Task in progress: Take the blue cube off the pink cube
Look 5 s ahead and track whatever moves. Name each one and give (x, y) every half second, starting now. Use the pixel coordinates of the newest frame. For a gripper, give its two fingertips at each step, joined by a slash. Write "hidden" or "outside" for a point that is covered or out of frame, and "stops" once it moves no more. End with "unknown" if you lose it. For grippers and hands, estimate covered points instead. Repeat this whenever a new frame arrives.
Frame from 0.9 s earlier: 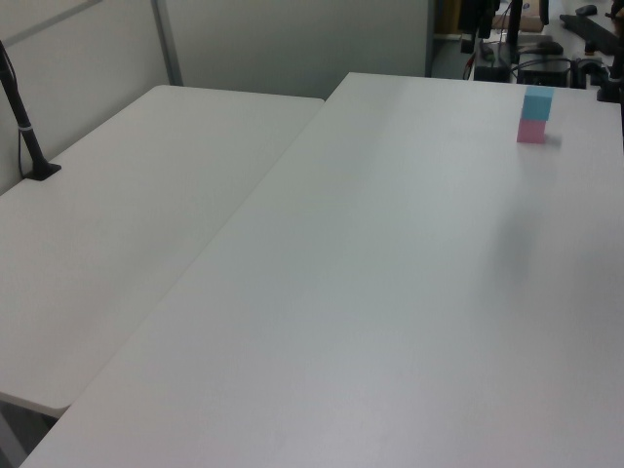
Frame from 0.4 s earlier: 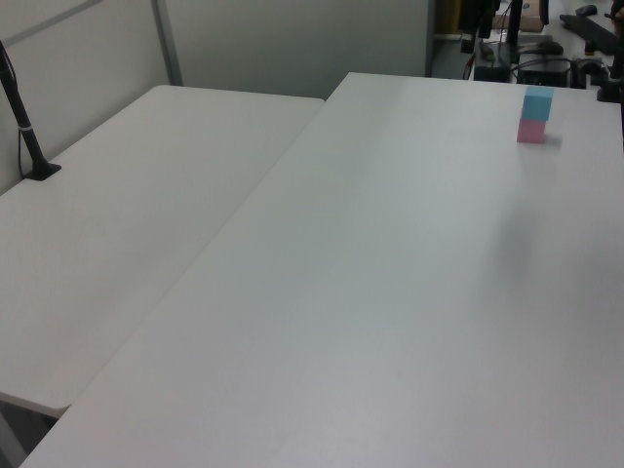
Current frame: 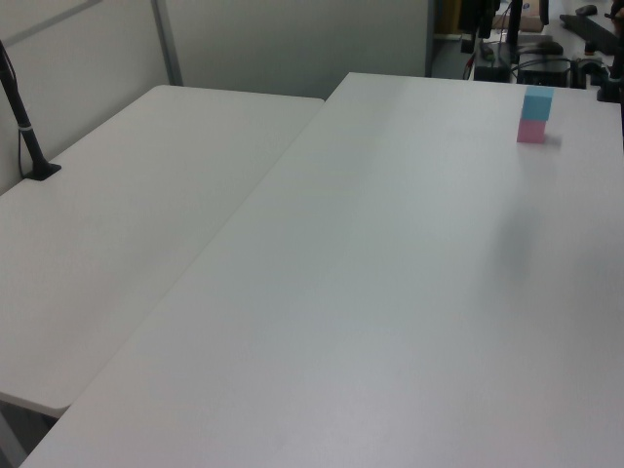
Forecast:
blue cube: (537, 103) (537, 103) (537, 103) (537, 103) (537, 103) (537, 103) (537, 104) (531, 95) (490, 99) (460, 140) (450, 163)
robot gripper: (467, 52)/(484, 38) (471, 49)/(488, 35) (509, 42)/(520, 29) (535, 60)/(543, 46) (544, 85)/(550, 70) (538, 97)/(545, 81) (536, 108)/(541, 94) (529, 104)/(534, 92) (487, 109)/(494, 96) (456, 150)/(464, 136) (446, 173)/(454, 159)

